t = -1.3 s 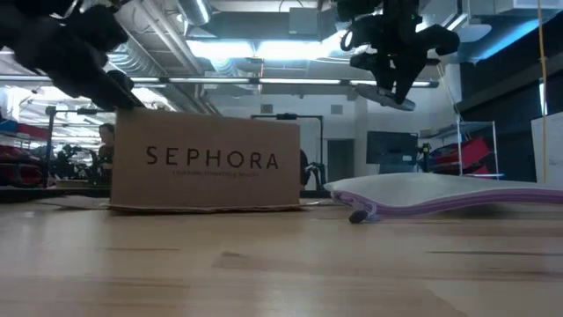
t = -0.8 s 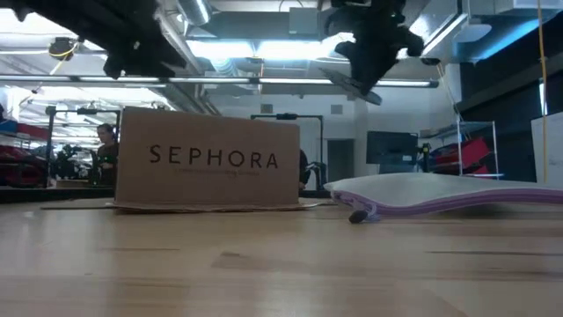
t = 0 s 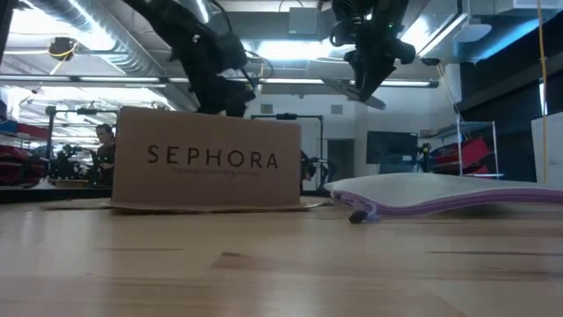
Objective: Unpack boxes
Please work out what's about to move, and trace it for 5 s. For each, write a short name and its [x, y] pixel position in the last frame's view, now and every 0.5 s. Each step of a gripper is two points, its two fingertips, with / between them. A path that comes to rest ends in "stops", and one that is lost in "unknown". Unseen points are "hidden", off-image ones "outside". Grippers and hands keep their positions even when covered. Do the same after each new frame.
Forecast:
Sephora cardboard box: [206, 161] [196, 157] [186, 153] [178, 150] [173, 151] [167, 153] stops
gray utility knife: [355, 93] [361, 93] [367, 93] [372, 92] [374, 91] [376, 89] [365, 75] [345, 51] [340, 47] stops
robot's left gripper: [228, 148]/[241, 145] [256, 135]/[265, 126] [256, 83]/[263, 68] [219, 85]/[215, 73] [223, 101]/[223, 86] [211, 116]/[202, 110] [252, 42]/[257, 25] [269, 12]/outside [295, 11]/outside [299, 30]/[316, 17] [293, 47]/[310, 36]
robot's right gripper: [361, 100]/[357, 100] [386, 97]/[378, 100] [416, 74]/[403, 79] [392, 100]/[382, 106] [414, 66]/[403, 80] [402, 85]/[395, 96] [374, 69]/[369, 78] [350, 48]/[347, 57] [347, 49]/[344, 57] stops

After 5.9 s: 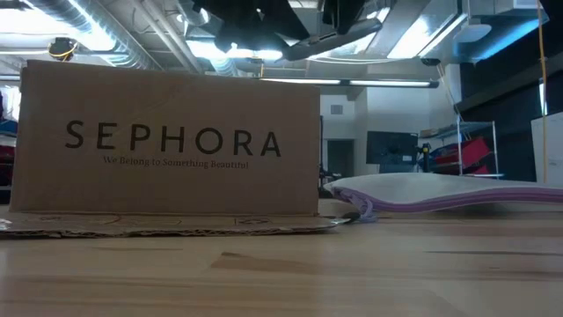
Sephora cardboard box: [167, 151] [167, 151] [167, 151] [167, 151] [167, 151] [163, 150] [162, 150] [170, 151] [178, 150] [189, 150] [192, 149]
gray utility knife: [333, 41] [331, 38] [340, 47] [350, 57] [359, 66] [368, 51] [376, 36] [381, 23] [387, 16] [386, 20] [388, 21]
robot's left gripper: [291, 52]/[307, 42] [291, 45]/[307, 36] [261, 11]/outside [246, 68]/[246, 56] [260, 93]/[262, 81] [261, 114]/[264, 100] [259, 106]/[249, 85] [265, 92]/[247, 69] [282, 75]/[259, 51] [293, 87]/[272, 60] [293, 86]/[271, 59]
robot's right gripper: [343, 33]/[339, 41] [341, 29]/[336, 37] [342, 31]/[336, 39] [373, 62]/[362, 70] [375, 59]/[364, 68] [374, 61]/[364, 69] [402, 15]/[393, 33] outside/[425, 1] outside outside outside/[428, 6]

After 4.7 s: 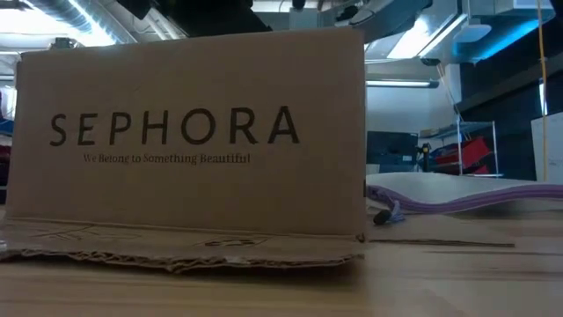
Sephora cardboard box: [194, 150] [192, 150] [192, 150] [192, 150] [192, 150] [189, 148] [182, 146] stops
gray utility knife: [385, 21] [389, 16] [389, 16] [394, 20] [399, 24] [402, 25] [404, 24] [401, 22] [401, 23] [404, 26] [406, 30]
robot's right gripper: outside outside outside outside/[431, 8] outside/[423, 17] [417, 7]/[414, 28] [400, 24]/[399, 42] [395, 15]/[394, 32] outside/[403, 14] outside/[422, 17] [419, 6]/[416, 26]

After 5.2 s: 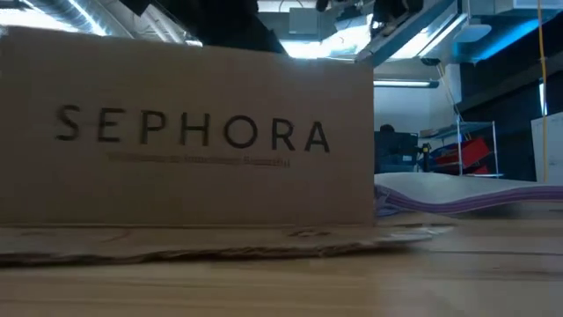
gray utility knife: [406, 31] [457, 66] [498, 153] [517, 170] hidden hidden hidden hidden hidden hidden hidden
robot's left gripper: [303, 88]/[292, 73] [297, 50]/[292, 35] [294, 37]/[289, 17] [298, 27]/[289, 6] outside outside outside outside outside outside outside
robot's right gripper: [414, 17]/[411, 33] [470, 48]/[467, 62] [531, 129]/[526, 142] [546, 175]/[540, 185] [501, 21]/[495, 40] outside outside outside outside outside outside

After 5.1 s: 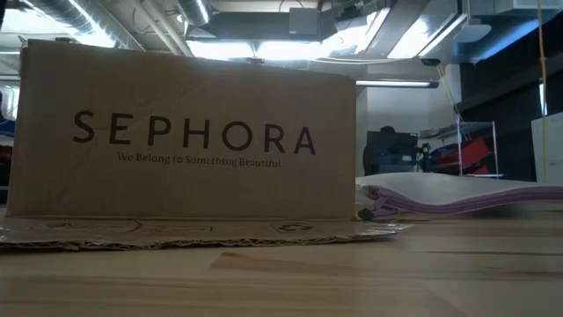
Sephora cardboard box: [181, 147] [181, 147] [181, 147] [181, 147] [181, 147] [181, 147] [181, 147] [181, 147] [181, 147] [181, 147] [209, 146]
gray utility knife: hidden hidden hidden hidden hidden hidden hidden [427, 14] [385, 15] [317, 18] [260, 20]
robot's left gripper: outside outside outside outside outside outside outside outside [206, 42]/[210, 37] [78, 96]/[79, 95] [115, 133]/[115, 133]
robot's right gripper: outside outside outside outside outside outside outside [404, 13]/[402, 19] [358, 40]/[355, 45] [273, 24]/[272, 29] [243, 26]/[242, 31]

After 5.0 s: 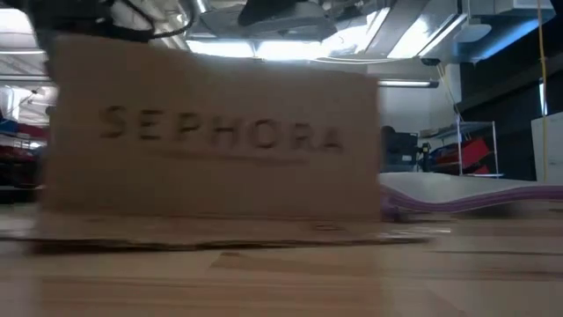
Sephora cardboard box: [209, 146] [283, 123] [284, 123] [284, 122] [282, 124] [284, 125] [285, 126] [285, 127] [286, 131] [290, 139] [294, 144]
gray utility knife: [260, 20] [312, 9] [312, 4] [289, 5] [285, 8] [295, 9] [298, 10] [301, 12] [306, 16] [313, 23] [315, 29]
white pouch with purple zipper: [464, 192] [489, 193] [489, 193] [489, 193] [487, 193] [487, 193] [488, 193] [489, 193] [490, 193] [493, 192] [496, 191]
robot's left gripper: [115, 133]/[115, 133] [194, 100]/[194, 100] [195, 99]/[195, 99] [199, 99]/[199, 99] [201, 99]/[201, 99] [206, 94]/[206, 94] [206, 93]/[206, 93] [205, 98]/[205, 98] [205, 98]/[205, 98] [205, 99]/[205, 99] [194, 98]/[194, 98]
robot's right gripper: [243, 26]/[242, 31] [262, 30]/[261, 35] [255, 34]/[256, 39] [263, 18]/[264, 23] [255, 21]/[257, 28] [253, 30]/[254, 35] [256, 28]/[258, 34] [256, 26]/[257, 31] [254, 42]/[255, 47] [256, 61]/[257, 66] [261, 62]/[262, 67]

